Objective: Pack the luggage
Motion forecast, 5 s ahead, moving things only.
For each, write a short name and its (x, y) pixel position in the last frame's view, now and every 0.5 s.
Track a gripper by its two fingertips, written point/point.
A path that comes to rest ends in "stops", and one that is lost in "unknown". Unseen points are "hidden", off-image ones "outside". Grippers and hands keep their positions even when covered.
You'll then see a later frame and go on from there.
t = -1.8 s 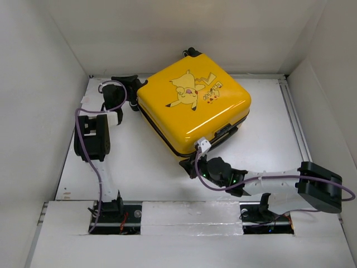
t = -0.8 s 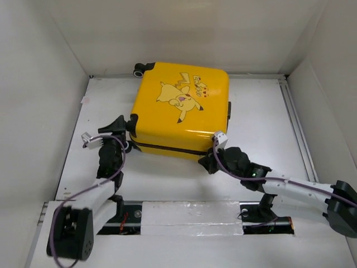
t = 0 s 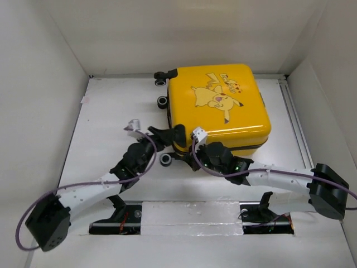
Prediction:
yellow Pikachu suitcase: (216, 111) (226, 111) (224, 114) (224, 114) (224, 114) (209, 111) (199, 108) stops
robot's left gripper: (164, 133)/(173, 129) (181, 137)/(189, 136) (148, 110)/(158, 98) (161, 87)/(166, 74) (164, 80)/(165, 73) (146, 89)/(147, 82) (132, 92)/(132, 85) stops
robot's right gripper: (181, 157)/(181, 157) (178, 164)/(178, 164) (194, 165)/(195, 163) (199, 171)/(205, 166) (210, 167)/(217, 163) (210, 157)/(218, 153) (217, 142)/(224, 139) (219, 143)/(225, 140) (217, 144)/(221, 142) (216, 143)/(216, 143) (199, 161)/(199, 161)

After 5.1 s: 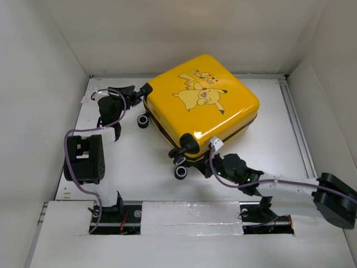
yellow Pikachu suitcase: (199, 109) (189, 101) (188, 99) (199, 95) (201, 96) (201, 100) (203, 99) (205, 95) (206, 94) (210, 93) (211, 93)
robot's left gripper: (132, 93)/(134, 86) (126, 110)/(127, 103) (131, 118)/(134, 112) (162, 128)/(166, 125) (172, 130)/(178, 127) (175, 138)/(184, 137) (192, 149)/(201, 150) (206, 147)/(214, 146) (211, 143)/(219, 141) (220, 137)/(228, 135) (223, 136)/(237, 134)
robot's right gripper: (192, 164)/(192, 164) (207, 148)/(207, 148) (200, 144)/(200, 144) (171, 141)/(171, 141) (173, 144)/(173, 144) (183, 153)/(183, 153) (192, 153)/(192, 153) (199, 146)/(199, 146) (193, 150)/(193, 150) (182, 147)/(182, 147) (161, 171)/(167, 166)

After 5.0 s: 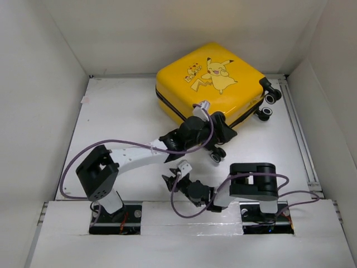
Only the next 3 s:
yellow Pikachu suitcase: (211, 93) (211, 93) (211, 93) (213, 92) (213, 91) (212, 93) (208, 104)
robot's left gripper: (221, 134)/(237, 132) (175, 112)/(182, 112) (192, 138)/(202, 140) (203, 136)/(209, 137) (206, 136)/(207, 136) (187, 130)/(189, 130) (140, 131)/(157, 124)
robot's right gripper: (162, 173)/(169, 168) (177, 169)/(187, 162) (215, 131)/(234, 129) (217, 131)/(234, 126) (216, 130)/(226, 127) (215, 131)/(224, 127) (193, 157)/(201, 151)

